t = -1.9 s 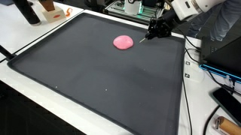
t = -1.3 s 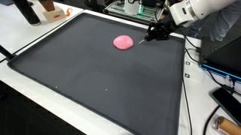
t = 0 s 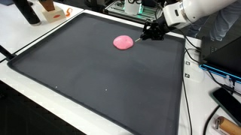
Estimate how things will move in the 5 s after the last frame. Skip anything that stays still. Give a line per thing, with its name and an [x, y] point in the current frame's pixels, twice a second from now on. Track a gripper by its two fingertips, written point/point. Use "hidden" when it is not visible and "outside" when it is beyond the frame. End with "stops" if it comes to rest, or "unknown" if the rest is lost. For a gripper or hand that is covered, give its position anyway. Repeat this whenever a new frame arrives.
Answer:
thin wooden stick: [139, 39] [137, 40] [137, 39] [134, 31] [132, 22] [131, 14] [132, 8] [132, 10] [129, 17] [126, 25] [123, 32]
gripper: [141, 37]/[142, 39] [139, 38]/[140, 39] [137, 37]/[139, 38] [133, 31]/[136, 32] [130, 20]/[132, 21] [130, 6]/[133, 7] [131, 2]/[133, 3] [131, 2]/[133, 3] [129, 9]/[131, 10] [123, 21]/[126, 22] [121, 29]/[123, 29]

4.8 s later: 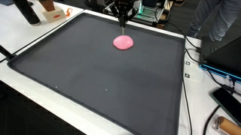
thin wooden stick: [123, 30] [122, 35] [122, 38] [122, 39] [122, 40] [122, 40] [122, 38] [122, 33] [123, 28] [126, 19] [130, 16]
gripper: [121, 26]/[124, 27] [120, 32]/[122, 33] [120, 35]/[122, 35] [120, 37]/[122, 37] [120, 37]/[122, 38] [120, 37]/[122, 38] [120, 37]/[122, 37] [120, 34]/[122, 34] [121, 24]/[123, 25] [124, 14]/[127, 14] [129, 10]/[131, 10]

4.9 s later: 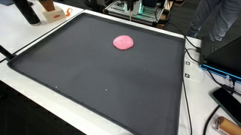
thin wooden stick: [130, 16] [131, 15] [133, 14] [126, 18] [119, 21] [115, 26] [112, 30] [111, 32] [110, 33] stops
gripper: [128, 10]/[131, 10] [130, 9]/[133, 9] [131, 9]/[133, 9] [123, 10]/[125, 9] [114, 17]/[115, 16] [111, 24]/[112, 22] [108, 27]/[109, 27] [107, 30]/[108, 29] [107, 31]/[108, 30] stops

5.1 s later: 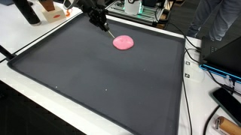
thin wooden stick: [111, 34] [114, 31] [118, 27] [121, 25] [122, 24] [122, 24] [126, 24] [131, 25] [135, 30] [136, 35] [138, 39]
gripper: [107, 31]/[108, 30] [110, 27]/[111, 27] [114, 24]/[116, 24] [117, 21]/[119, 21] [119, 20]/[121, 20] [119, 20]/[122, 20] [119, 20]/[122, 20] [128, 21]/[130, 21] [135, 26]/[137, 26] [137, 32]/[139, 32] [140, 36]/[141, 37]

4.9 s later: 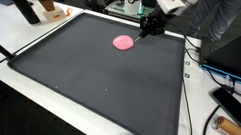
thin wooden stick: [138, 39] [140, 40] [139, 41] [136, 41] [132, 41] [130, 39] [129, 36] [128, 33] [129, 30] [130, 27] [130, 27]
gripper: [139, 36]/[141, 37] [141, 38]/[143, 39] [141, 38]/[142, 40] [138, 39]/[139, 40] [133, 38]/[135, 39] [130, 36]/[132, 38] [129, 34]/[131, 35] [127, 30]/[130, 31] [128, 25]/[131, 26] [129, 22]/[131, 22] [129, 22]/[131, 23]

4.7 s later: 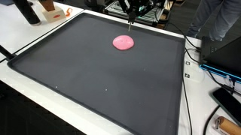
thin wooden stick: [130, 26] [130, 27] [130, 29] [129, 30] [126, 30] [125, 32] [124, 33] [124, 34] [124, 35] stops
gripper: [129, 22]/[131, 23] [129, 22]/[131, 23] [130, 25]/[133, 26] [128, 26]/[130, 26] [124, 26]/[126, 27] [122, 28]/[124, 28] [122, 30]/[124, 30] [122, 31]/[124, 31] [122, 33]/[124, 33] stops

